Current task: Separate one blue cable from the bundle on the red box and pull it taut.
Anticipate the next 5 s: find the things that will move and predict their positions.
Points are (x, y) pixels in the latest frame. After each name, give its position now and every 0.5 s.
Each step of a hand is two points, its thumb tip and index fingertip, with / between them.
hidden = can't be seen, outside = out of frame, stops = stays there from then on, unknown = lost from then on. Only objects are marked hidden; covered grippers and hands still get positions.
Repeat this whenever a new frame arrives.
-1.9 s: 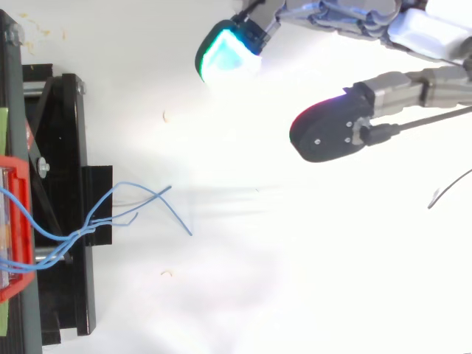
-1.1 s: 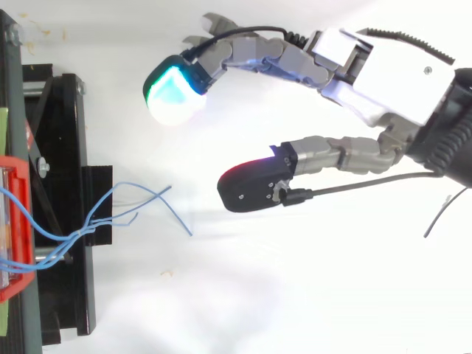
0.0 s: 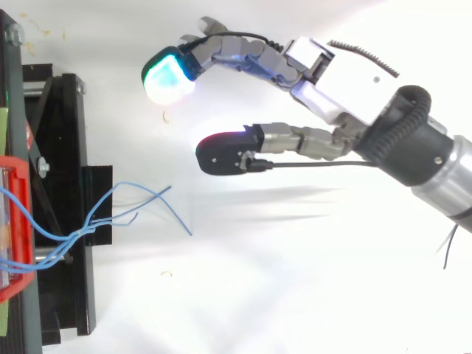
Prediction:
blue cable bundle: (87, 227) (87, 227) (87, 227) (87, 235) (88, 232) (94, 235) (99, 238) (101, 238) (103, 242) (102, 246) (106, 244)
robot hand: (200, 147)/(158, 94) (128, 173)/(92, 132) (100, 260)/(47, 228) (96, 266)/(53, 249) (91, 248)/(68, 240) (106, 257)/(85, 247) (121, 267)/(101, 253) (125, 265)/(103, 254) (117, 263)/(101, 264) (128, 278)/(109, 266) (131, 263)/(121, 263)

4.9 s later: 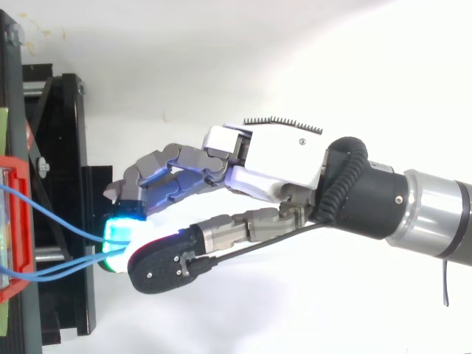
robot hand: (128, 260)/(120, 263) (140, 277)/(123, 263) (138, 266)/(126, 263) (136, 266)/(129, 264) (141, 274)/(131, 264) (144, 270)/(134, 264) (145, 270)/(136, 264) (148, 278)/(137, 264) (141, 259)/(139, 265) (144, 278)/(137, 265) (148, 282)/(132, 265)

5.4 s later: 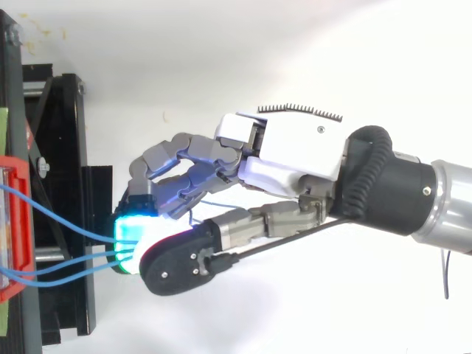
robot hand: (140, 260)/(133, 265) (139, 263)/(132, 264) (153, 280)/(125, 262) (141, 260)/(128, 263) (143, 270)/(129, 262) (143, 257)/(131, 259) (142, 243)/(132, 256) (144, 259)/(130, 254) (147, 266)/(130, 254) (142, 249)/(131, 253) (143, 255)/(130, 252)

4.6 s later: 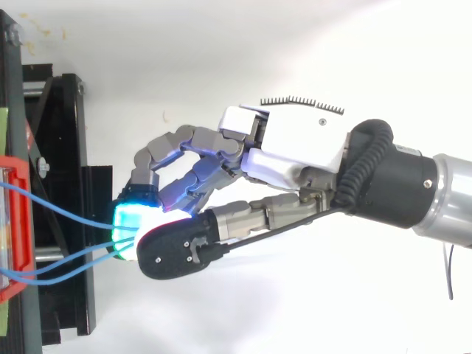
robot hand: (140, 244)/(131, 252) (144, 257)/(130, 251) (140, 246)/(129, 252) (134, 237)/(127, 254) (137, 243)/(126, 252) (140, 246)/(126, 252) (142, 248)/(127, 252) (142, 248)/(127, 251) (138, 247)/(126, 251) (144, 258)/(125, 250) (148, 259)/(126, 249)

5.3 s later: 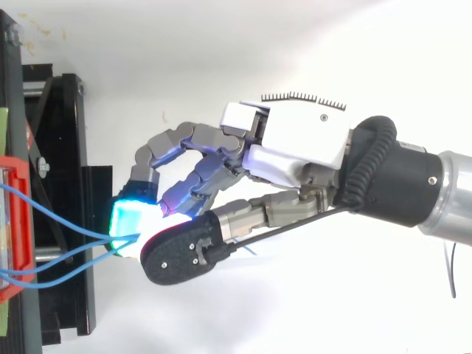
blue cable bundle: (117, 244) (119, 246) (120, 243) (122, 242) (122, 242) (123, 242) (126, 245) stops
robot hand: (145, 246)/(128, 249) (141, 248)/(133, 252) (162, 261)/(147, 250) (169, 256)/(156, 248) (169, 256)/(158, 248) (175, 263)/(158, 248) (173, 257)/(157, 247) (165, 243)/(155, 245) (163, 242)/(156, 245) stops

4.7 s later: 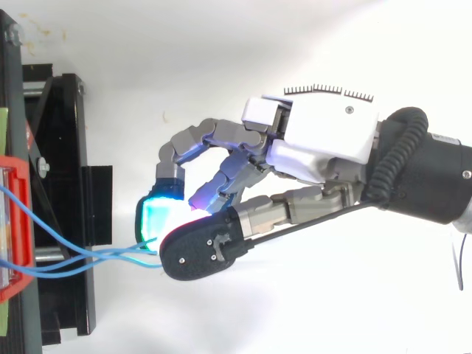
blue cable bundle: (127, 248) (126, 247) (127, 243) (127, 227) (128, 221) (130, 233) (132, 235) (134, 226) (137, 196) (138, 192) (138, 186)
robot hand: (163, 243)/(159, 246) (159, 243)/(161, 245) (164, 243)/(164, 241) (178, 234)/(176, 223) (192, 235)/(188, 222) (206, 251)/(199, 248) (218, 249)/(208, 258) (232, 230)/(222, 246) (263, 189)/(249, 195) (273, 184)/(264, 179) (280, 178)/(275, 163)

